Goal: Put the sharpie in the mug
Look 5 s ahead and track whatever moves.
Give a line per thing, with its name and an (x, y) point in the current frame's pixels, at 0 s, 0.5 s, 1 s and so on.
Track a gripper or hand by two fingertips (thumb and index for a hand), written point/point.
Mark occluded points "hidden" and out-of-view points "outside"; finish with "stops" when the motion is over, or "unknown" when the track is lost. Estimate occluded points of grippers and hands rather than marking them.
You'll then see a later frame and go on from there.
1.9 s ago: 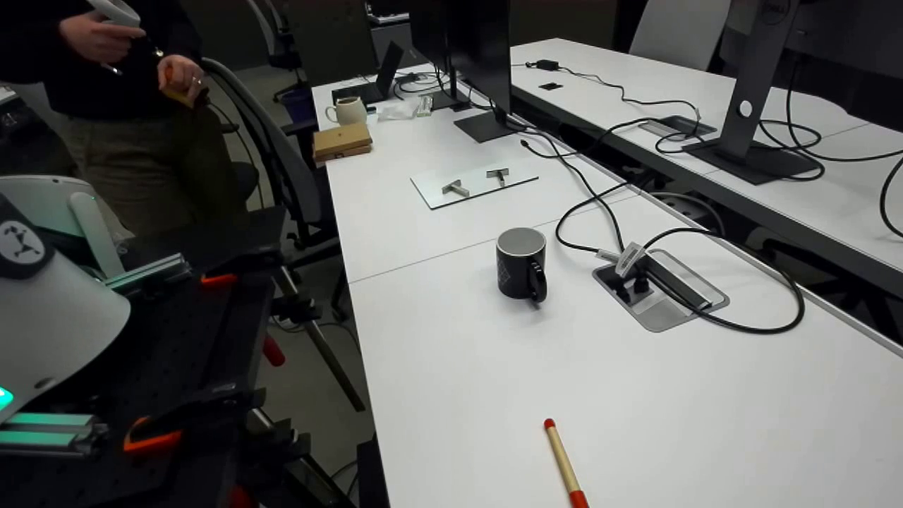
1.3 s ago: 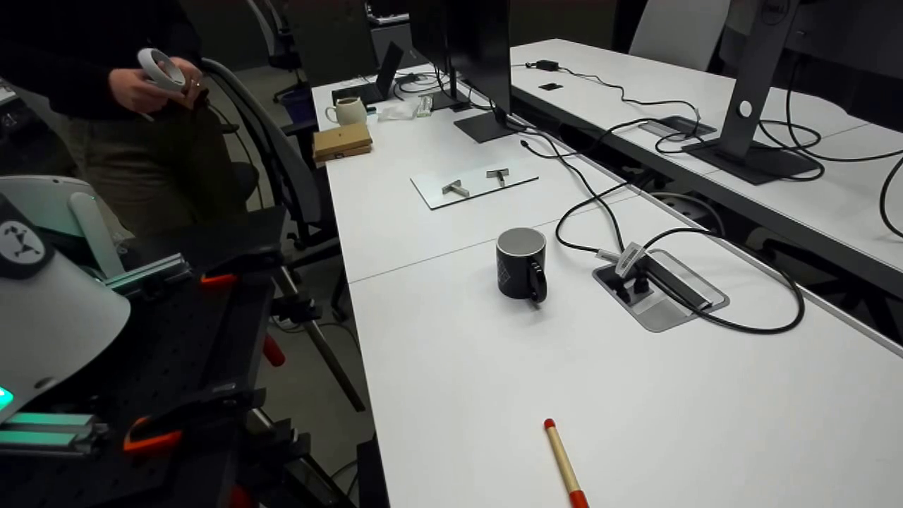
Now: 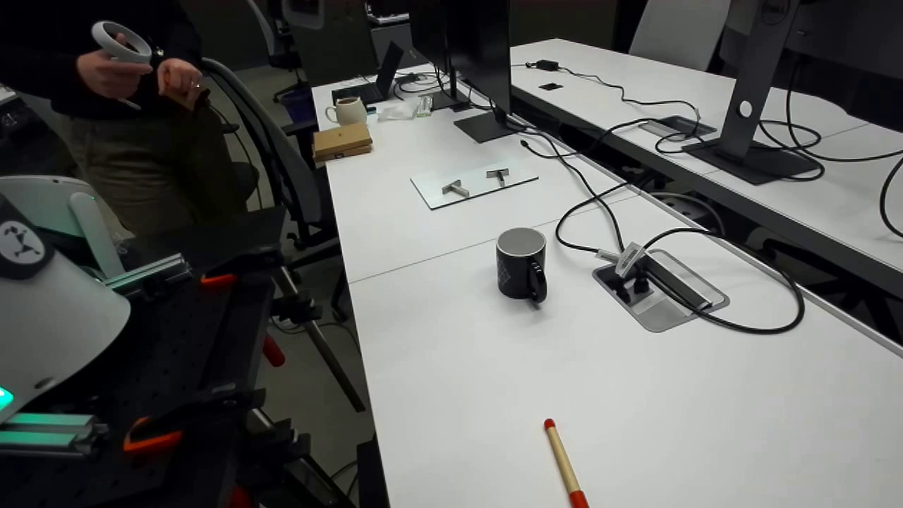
white VR controller: (120, 54) (128, 86) (126, 102) (108, 76) (89, 56) (111, 85) (118, 93) (96, 60) (81, 50) (84, 87) (84, 106)
hand on the left: (121, 41)/(150, 69) (133, 75)/(150, 102) (131, 92)/(140, 119) (113, 65)/(124, 95) (95, 41)/(105, 71) (119, 74)/(118, 95) (126, 82)/(121, 100) (102, 45)/(103, 66) (85, 32)/(86, 53) (89, 70)/(82, 91) (90, 90)/(81, 111)
gripper: (306, 22)/(287, 22) (409, 108)/(390, 92) (439, 190)/(438, 167) (425, 232)/(444, 206) (430, 234)/(456, 205) (458, 288)/(493, 252) (482, 318)/(527, 287) (478, 338)/(526, 311) (496, 336)/(548, 307) (484, 379)/(544, 357) (495, 411)/(557, 395)

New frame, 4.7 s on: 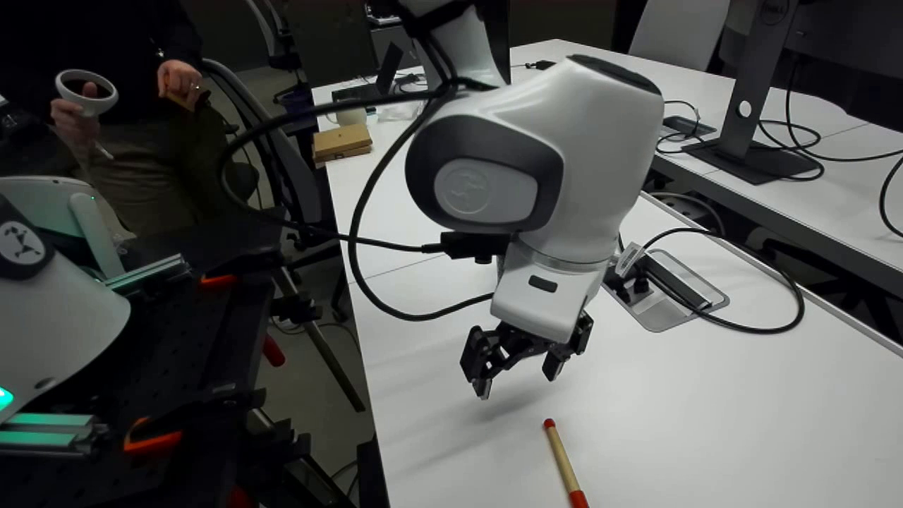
white VR controller: (85, 104) (82, 107) (74, 110) (75, 116) (76, 119) (75, 119) (69, 106) (61, 90) (51, 66) (49, 76) (47, 85)
hand on the left: (90, 87)/(80, 109) (88, 90)/(79, 113) (80, 94)/(70, 118) (81, 101)/(69, 125) (81, 104)/(69, 128) (80, 104)/(69, 128) (75, 90)/(64, 115) (67, 73)/(56, 97) (56, 49)/(44, 69) (53, 59)/(42, 81) (49, 68)/(40, 92)
gripper: (485, 395)/(547, 377) (502, 420)/(564, 404) (524, 441)/(589, 425) (516, 455)/(582, 441) (512, 459)/(571, 448) (529, 458)/(551, 454) (538, 457)/(538, 457) (545, 455)/(545, 455) (565, 442)/(569, 441) (544, 439)/(586, 429) (521, 424)/(587, 410)

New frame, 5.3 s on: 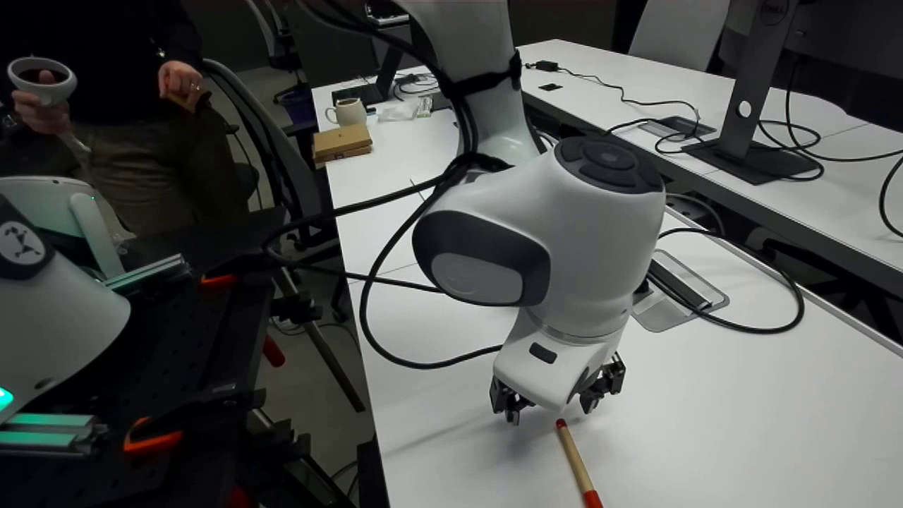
white VR controller: (45, 92) (60, 98) (63, 113) (63, 113) (62, 110) (59, 98) (63, 90) (50, 88) (37, 85) (32, 87) (51, 90)
hand on the left: (47, 75)/(38, 100) (64, 82)/(56, 107) (69, 97)/(58, 121) (69, 97)/(58, 121) (67, 94)/(58, 119) (65, 83)/(57, 108) (69, 75)/(65, 102) (54, 71)/(49, 98) (38, 66)/(34, 95) (33, 71)/(29, 99) (57, 74)/(51, 99)
gripper: (517, 420)/(583, 409) (520, 428)/(587, 416) (515, 438)/(581, 425) (525, 448)/(577, 438) (547, 448)/(562, 445) (551, 449)/(551, 449) (552, 446)/(552, 446) (545, 429)/(572, 421) (530, 426)/(591, 408) (525, 426)/(589, 407) (524, 433)/(588, 413)

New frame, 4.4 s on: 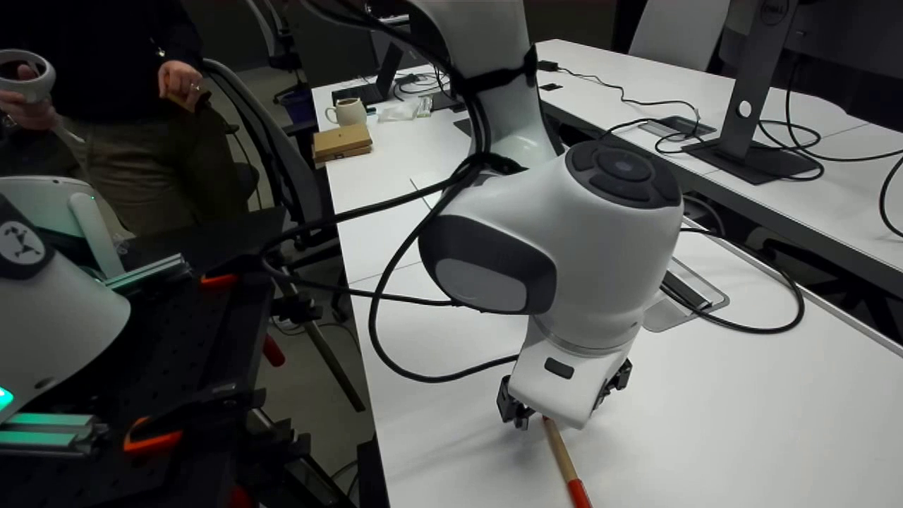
tan sharpie with red cap: (566, 461) (566, 461) (566, 461) (566, 461) (566, 461) (562, 464) (567, 456) (577, 441) (561, 390) (539, 331) (534, 316)
white VR controller: (27, 87) (51, 88) (52, 99) (50, 106) (48, 106) (48, 105) (40, 74) (33, 35) (37, 27) (44, 27) (43, 22)
hand on the left: (27, 71)/(23, 100) (57, 71)/(51, 97) (59, 85)/(51, 109) (56, 92)/(47, 116) (54, 92)/(45, 116) (52, 91)/(45, 115) (42, 55)/(39, 81) (34, 13)/(37, 38) (37, 6)/(46, 35) (43, 9)/(58, 42) (51, 5)/(58, 30)
gripper: (525, 425)/(588, 406) (525, 433)/(590, 413) (519, 434)/(582, 412) (513, 447)/(576, 427) (523, 447)/(564, 435) (545, 442)/(555, 439) (546, 441)/(556, 438) (554, 416)/(564, 413) (543, 370)/(552, 365) (518, 314)/(526, 309) (511, 302)/(518, 297)

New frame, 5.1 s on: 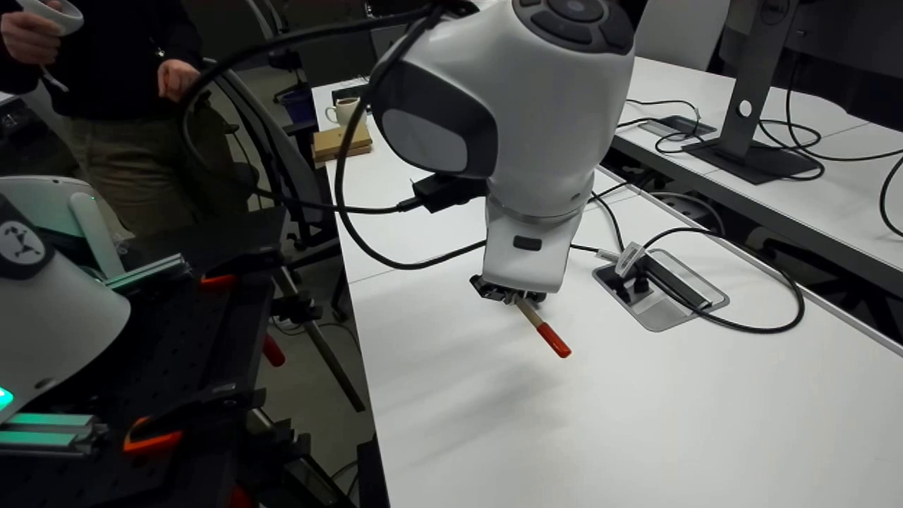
tan sharpie with red cap: (533, 316) (523, 299) (524, 271) (523, 242) (505, 216) (502, 218) (492, 206) (486, 191) (485, 186) (483, 193) (492, 200)
white VR controller: (42, 21) (61, 15) (64, 6) (70, 3) (63, 8) (49, 17) (60, 14) (69, 21) (78, 35) (87, 41) (86, 48)
hand on the left: (52, 4)/(58, 28) (65, 2)/(78, 22) (70, 0)/(86, 17) (75, 0)/(93, 13) (70, 1)/(92, 19) (55, 1)/(66, 25) (65, 1)/(78, 24) (74, 7)/(86, 33) (84, 18)/(95, 51) (94, 25)/(105, 58) (93, 32)/(101, 64)
gripper: (510, 302)/(518, 298) (500, 285)/(508, 280) (500, 258)/(508, 253) (502, 227)/(509, 222) (483, 198)/(490, 194) (482, 202)/(489, 197) (469, 194)/(476, 190) (468, 177)/(475, 172) (465, 175)/(472, 170) (465, 182)/(471, 178) (473, 186)/(480, 181)

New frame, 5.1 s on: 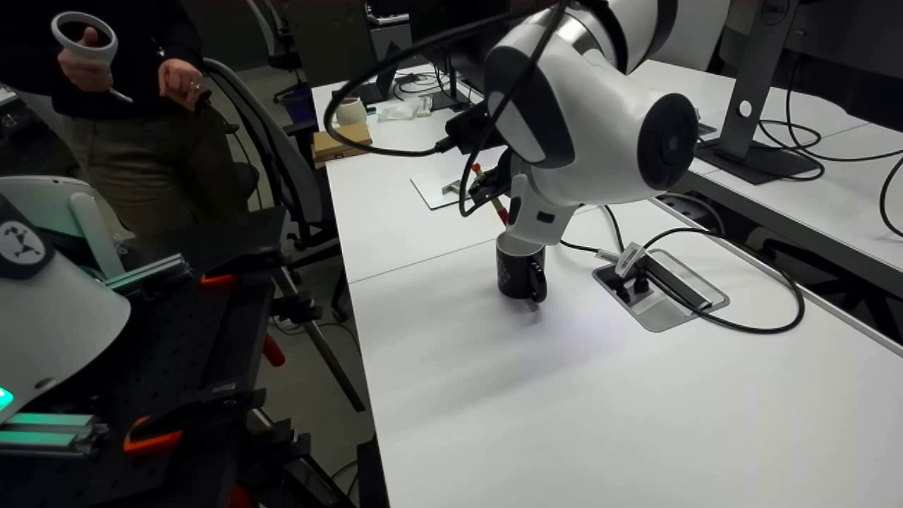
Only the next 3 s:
tan sharpie with red cap: (495, 202) (502, 207) (515, 250) stops
white VR controller: (85, 49) (85, 49) (82, 48) (59, 24) (35, 0) hidden (31, 4)
hand on the left: (92, 34)/(99, 65) (92, 34)/(99, 65) (89, 32)/(96, 64) (68, 16)/(80, 35) (47, 0)/(65, 7) stops
gripper: (477, 187)/(483, 183) (483, 190)/(490, 186) (476, 196)/(502, 180) (476, 205)/(518, 179) (484, 211)/(520, 178) (464, 225)/(489, 186) (441, 255)/(452, 214)

